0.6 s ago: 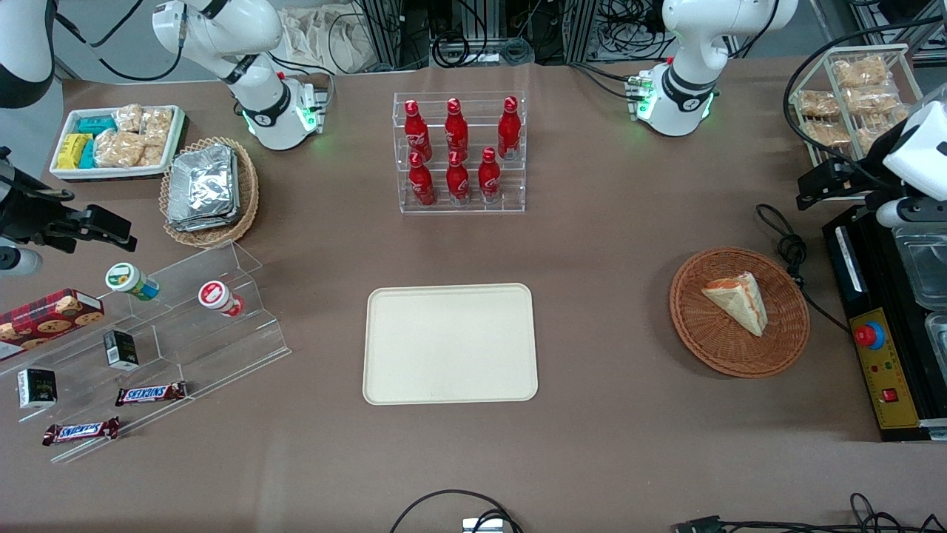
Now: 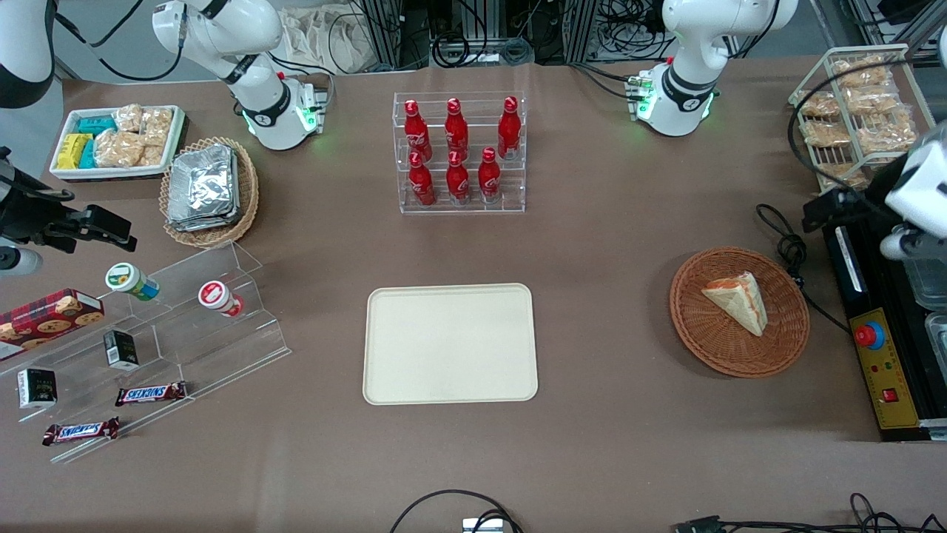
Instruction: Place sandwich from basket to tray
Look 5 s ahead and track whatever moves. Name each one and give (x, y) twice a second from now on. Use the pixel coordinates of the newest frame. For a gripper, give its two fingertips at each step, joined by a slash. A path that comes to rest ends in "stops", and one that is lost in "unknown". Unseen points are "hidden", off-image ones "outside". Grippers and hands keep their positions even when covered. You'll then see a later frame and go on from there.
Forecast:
wrapped triangular sandwich: (740, 302) (740, 302) (740, 302) (740, 302) (740, 303) (740, 304) (743, 306) (754, 307) (753, 303) (710, 305) (638, 327)
gripper: (806, 228)/(867, 225) (776, 278)/(825, 265) (759, 287)/(797, 267) (743, 293)/(775, 271) (731, 299)/(760, 278) (727, 304)/(754, 284) (734, 300)/(746, 293) (753, 295)/(762, 294) (755, 287)/(765, 288) (711, 287)/(722, 288) (633, 304)/(643, 305)

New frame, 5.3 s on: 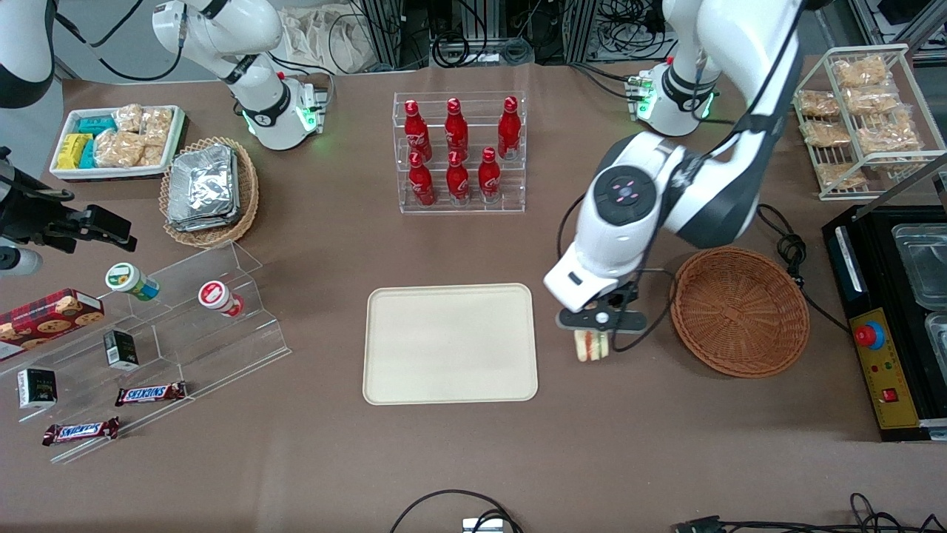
wrapped triangular sandwich: (592, 333) (544, 339) (516, 336) (505, 337) stops
gripper: (584, 308)/(594, 309) (537, 316)/(547, 316) (509, 315)/(517, 316) (501, 323)/(508, 324) (499, 326)/(508, 327) (487, 330)/(516, 331) (479, 345)/(519, 338) (549, 350)/(593, 330) (649, 347)/(697, 321) (746, 315)/(803, 296) (767, 298)/(827, 285)

